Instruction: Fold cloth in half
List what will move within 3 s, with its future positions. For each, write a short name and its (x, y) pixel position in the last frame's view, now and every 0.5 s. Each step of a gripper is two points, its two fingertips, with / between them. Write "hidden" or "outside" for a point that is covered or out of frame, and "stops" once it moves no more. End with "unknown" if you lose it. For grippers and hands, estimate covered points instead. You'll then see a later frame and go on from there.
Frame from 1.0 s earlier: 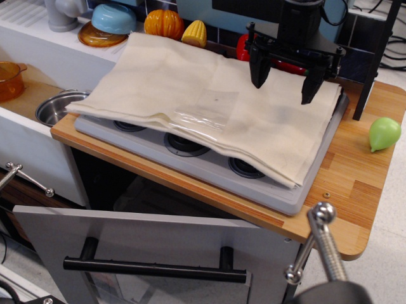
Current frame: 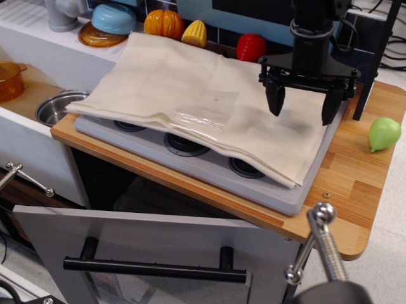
cream cloth: (214, 105) (215, 105) (216, 105) (217, 105) (193, 96) (182, 70) (162, 66)
black robot gripper: (277, 116)/(325, 125) (287, 123)/(325, 131) (297, 131)/(325, 137) (307, 138)/(324, 144) (261, 82)/(273, 86) outside (143, 13)/(153, 15)

